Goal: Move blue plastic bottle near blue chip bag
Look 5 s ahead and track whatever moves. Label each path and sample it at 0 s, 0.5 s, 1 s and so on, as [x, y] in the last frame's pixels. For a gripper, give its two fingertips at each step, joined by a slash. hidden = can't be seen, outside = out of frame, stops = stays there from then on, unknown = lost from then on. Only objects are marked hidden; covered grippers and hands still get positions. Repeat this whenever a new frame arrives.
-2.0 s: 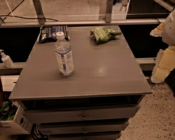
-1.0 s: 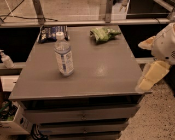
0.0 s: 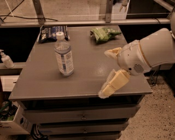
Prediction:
clear plastic bottle with blue label: [64, 56] [64, 56] [64, 56] [64, 56] [64, 56] [64, 56] [64, 56] [64, 55] [68, 52] [75, 47] [81, 40]
robot gripper: [101, 95]/[105, 53] [94, 93]/[101, 52] [87, 91]/[96, 51] [78, 87]/[89, 50] [70, 84]/[83, 48] [63, 80]/[77, 48] [58, 76]/[76, 49] [57, 70]/[67, 54] [62, 65]/[68, 55] [69, 60]/[74, 52] [75, 54]/[80, 45]

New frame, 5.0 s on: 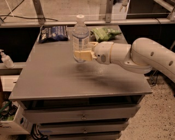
clear plastic bottle with blue label: [81, 40] [74, 36] [68, 30] [66, 27] [63, 28] [64, 29] [65, 29] [65, 29] [65, 30] stops
robot gripper: [75, 54]/[80, 45] [69, 49]/[74, 40] [63, 43]/[68, 35] [62, 39]/[67, 31] [60, 39]/[65, 31] [61, 40]/[66, 32] [61, 40]/[66, 33] [61, 40]/[67, 33] [61, 44]/[70, 33] [62, 47]/[76, 33] [66, 46]/[84, 30]

